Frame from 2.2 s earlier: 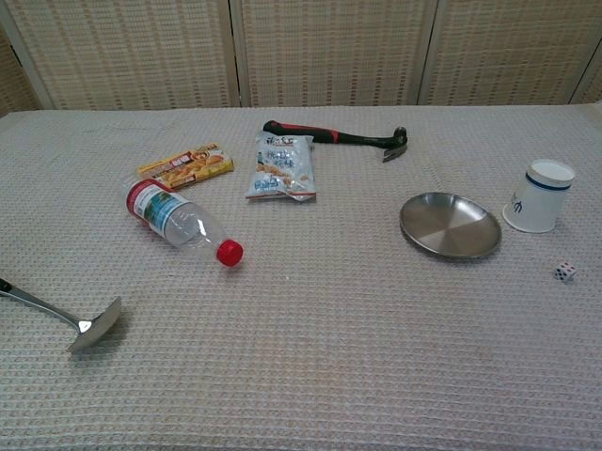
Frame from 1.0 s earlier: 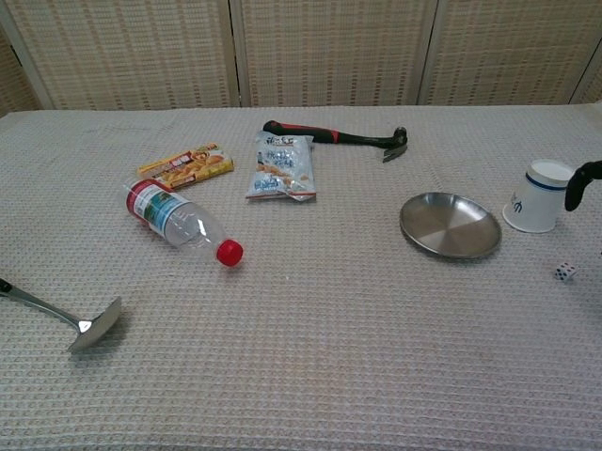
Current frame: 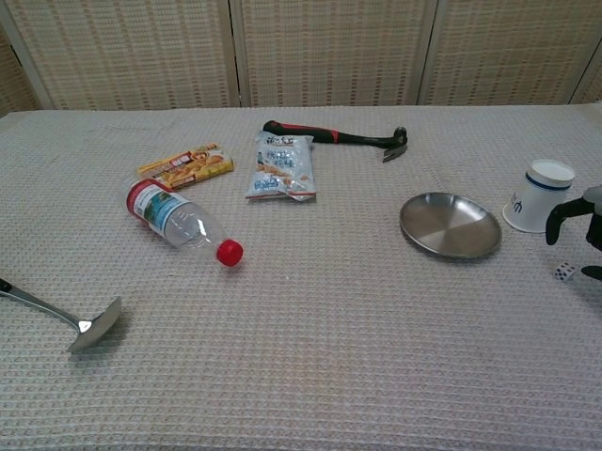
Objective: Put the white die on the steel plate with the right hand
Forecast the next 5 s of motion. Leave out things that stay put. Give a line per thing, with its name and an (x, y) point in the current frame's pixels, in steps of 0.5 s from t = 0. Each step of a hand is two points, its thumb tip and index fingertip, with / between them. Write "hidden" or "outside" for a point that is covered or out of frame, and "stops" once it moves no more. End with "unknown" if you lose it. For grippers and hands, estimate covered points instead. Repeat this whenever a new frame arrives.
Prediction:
white die: (565, 272) (565, 272) (565, 272) (566, 272) (566, 272) (570, 275) (549, 248) (496, 213) (452, 230) stops
right robot hand: (582, 271)/(550, 243) (579, 278)/(553, 255) (576, 281)/(552, 259) (577, 282)/(556, 261) (578, 282)/(562, 263) (576, 282)/(567, 267) (554, 255)/(547, 238) (508, 216)/(500, 196) (493, 212)/(474, 177) (537, 196)/(511, 144) (566, 208)/(539, 151)

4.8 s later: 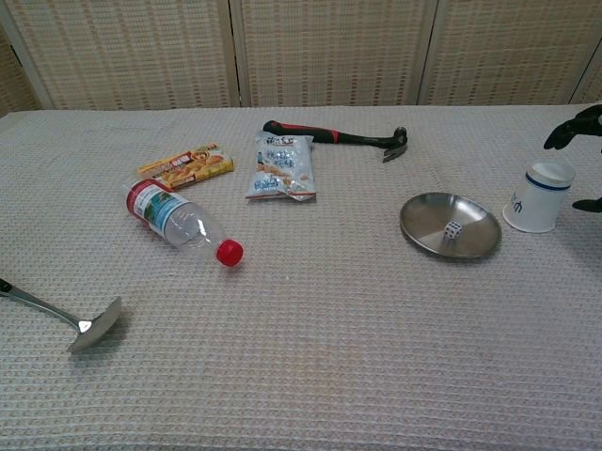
white paper cup with blue stripe: (539, 196) (533, 195) (529, 195) (540, 197) (531, 195) (541, 197) (539, 197) (544, 202) (546, 198) (501, 193) (476, 208)
right robot hand: (574, 205)/(546, 148) (554, 213)/(530, 157) (544, 214)/(520, 158) (552, 208)/(531, 160) (538, 210)/(516, 161) (536, 209)/(514, 154) (538, 211)/(513, 133) (523, 205)/(517, 176) (514, 195)/(522, 173) (473, 183)/(487, 164) (449, 195)/(462, 179)

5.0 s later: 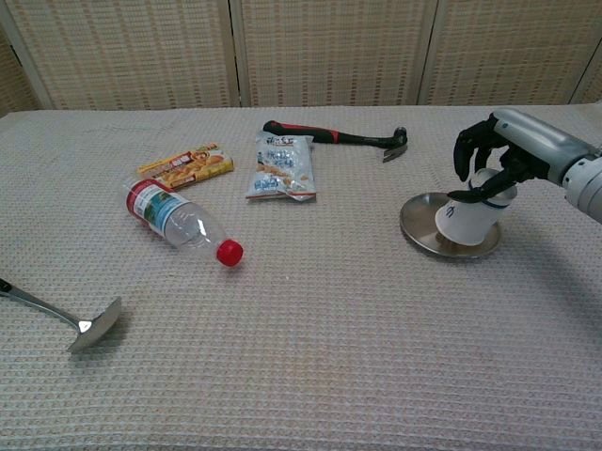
round steel plate: (451, 225) (455, 225) (467, 227) (462, 231) (470, 228) (457, 237) (466, 229) (459, 233) stops
white paper cup with blue stripe: (476, 208) (476, 209) (476, 205) (461, 212) (474, 209) (456, 222) (482, 204) (454, 221) (465, 215) stops
right robot hand: (449, 195)/(462, 179) (445, 196)/(458, 181) (438, 193)/(452, 179) (421, 198)/(435, 189) (431, 195)/(445, 184) (416, 205)/(428, 196) (442, 193)/(456, 179) (419, 196)/(430, 189) (437, 180)/(449, 167) (443, 169)/(445, 138) (459, 193)/(439, 121)

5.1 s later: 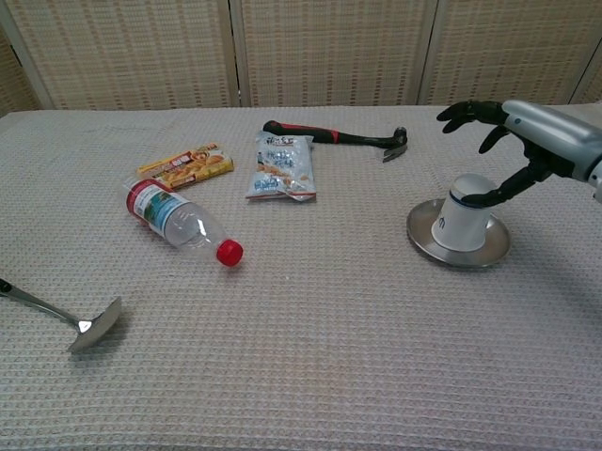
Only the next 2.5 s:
white paper cup with blue stripe: (465, 213) (464, 212) (464, 205) (485, 196) (566, 214) (589, 241)
right robot hand: (463, 199)/(438, 118) (473, 218)/(449, 163) (468, 218)/(451, 173) (487, 209)/(474, 165) (569, 230)/(554, 180) (597, 256)/(579, 206)

